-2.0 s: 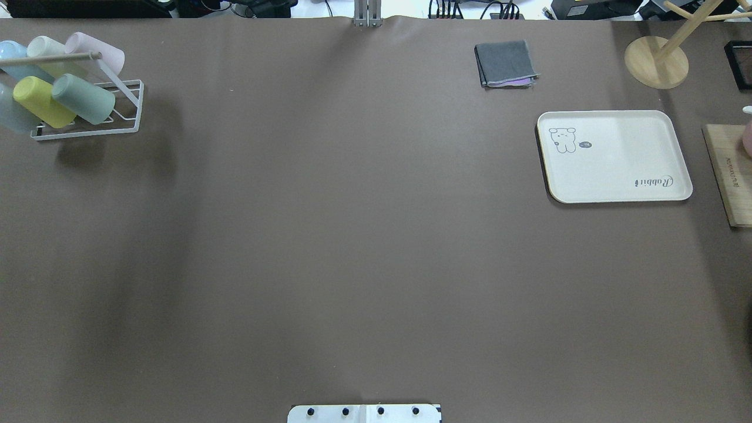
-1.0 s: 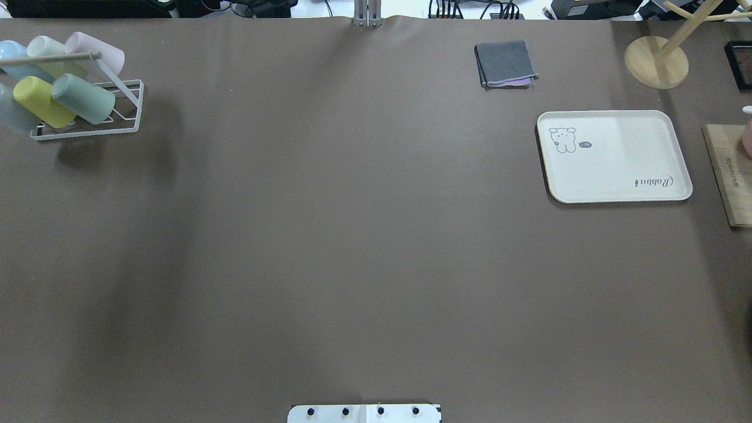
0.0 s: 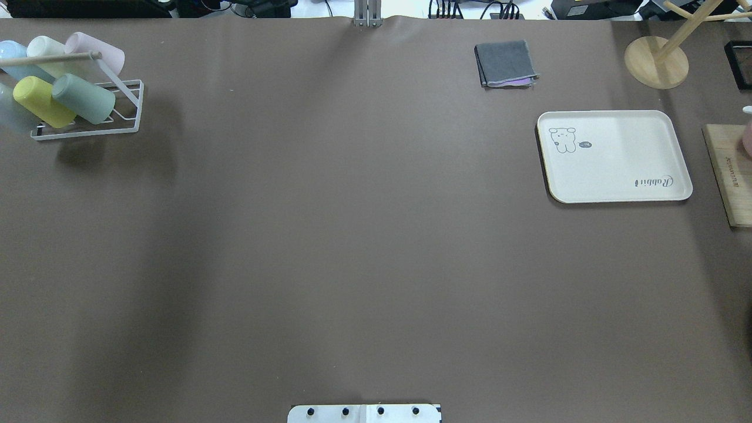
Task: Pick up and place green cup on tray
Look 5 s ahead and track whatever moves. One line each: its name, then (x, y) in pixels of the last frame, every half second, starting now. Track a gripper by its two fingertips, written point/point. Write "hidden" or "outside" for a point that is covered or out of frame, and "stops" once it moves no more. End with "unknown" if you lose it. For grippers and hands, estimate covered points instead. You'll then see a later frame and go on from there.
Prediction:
robot's right gripper: outside outside (716, 144)/outside (679, 153)/(716, 152) (673, 167)/(708, 165) (670, 167)/(702, 166) (669, 169)/(695, 168) (666, 167)/(688, 166) (669, 167)/(681, 166) (673, 167)/(675, 166) (673, 160)/(675, 160)

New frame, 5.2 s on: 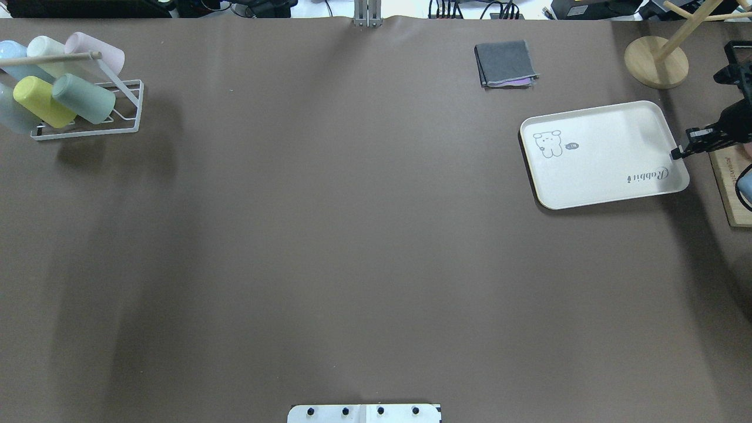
white rabbit tray: (604, 155) (599, 135) (552, 113) (464, 114) (393, 132) (371, 154) (363, 171) (364, 174) stops
robot's left gripper: outside outside outside outside outside outside outside outside/(41, 174) outside/(35, 167) outside/(23, 148) (54, 78)/(54, 129)
robot's right gripper: (674, 155)/(676, 155) (675, 136)/(676, 136) (633, 115)/(634, 115) (537, 126)/(538, 126) (461, 152)/(463, 152) (444, 170)/(446, 171) (435, 190)/(437, 191) (436, 192)/(438, 193) (436, 191)/(438, 191) (432, 180)/(453, 186) (474, 144)/(510, 153)

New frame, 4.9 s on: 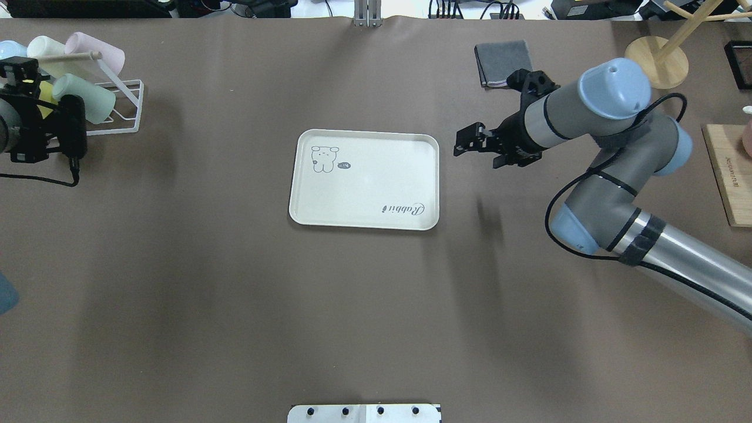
robot's left gripper: (42, 80)/(47, 133) (78, 85)/(64, 129) (86, 97)/(64, 134) (101, 102)/(80, 136) (111, 98)/(88, 131) (120, 98)/(95, 128) (115, 99)/(91, 128) (110, 94)/(87, 124) stops
robot's right gripper: (454, 154)/(490, 164) (544, 122)/(586, 121) (671, 130)/(713, 113) outside outside outside outside outside outside outside outside

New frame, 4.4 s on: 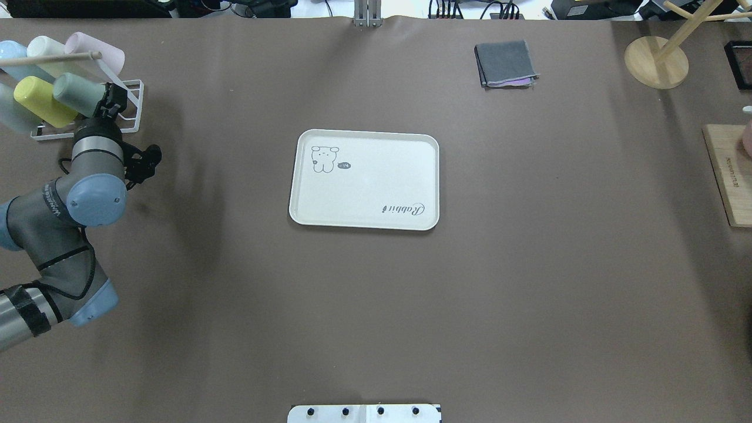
green cup: (83, 96) (83, 97) (83, 97) (84, 97) (85, 96) (86, 94) (87, 93) (86, 90) (82, 85) (74, 80) (64, 76)
robot's left gripper: (111, 87)/(89, 117) (110, 90)/(88, 119) (110, 90)/(88, 119) (112, 89)/(91, 117) (112, 88)/(90, 116) (115, 86)/(93, 111) (116, 84)/(94, 109) (116, 79)/(94, 103) (113, 74)/(90, 97) (104, 69)/(80, 92) (94, 69)/(71, 92)

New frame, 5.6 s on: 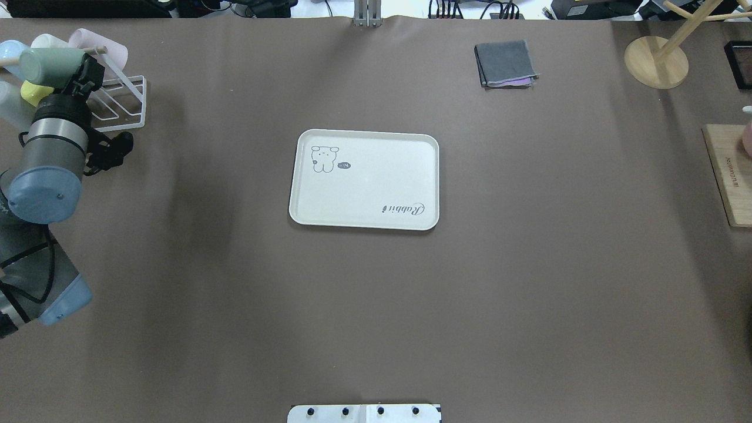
green cup: (55, 67) (55, 56) (87, 42) (157, 55) (228, 67) (261, 98) (294, 129) (313, 141) (326, 146) (344, 147) (363, 144)
robot's left gripper: (89, 58)/(64, 82) (89, 47)/(64, 70) (122, 33)/(102, 59) (182, 38)/(172, 69) (252, 51)/(246, 85) (289, 77)/(286, 110) (317, 109)/(317, 142) (331, 132)/(337, 163) (343, 129)/(355, 160) (346, 131)/(363, 158) (365, 119)/(388, 144)

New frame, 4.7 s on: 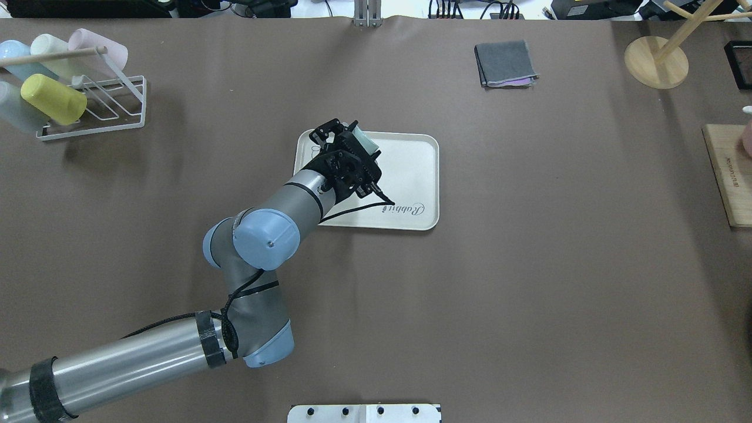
green cup: (356, 146) (369, 143) (369, 151) (366, 158) stops
robot's left gripper: (356, 125)/(376, 151) (369, 120)/(392, 144) (367, 135)/(390, 158) (361, 141)/(384, 163) stops

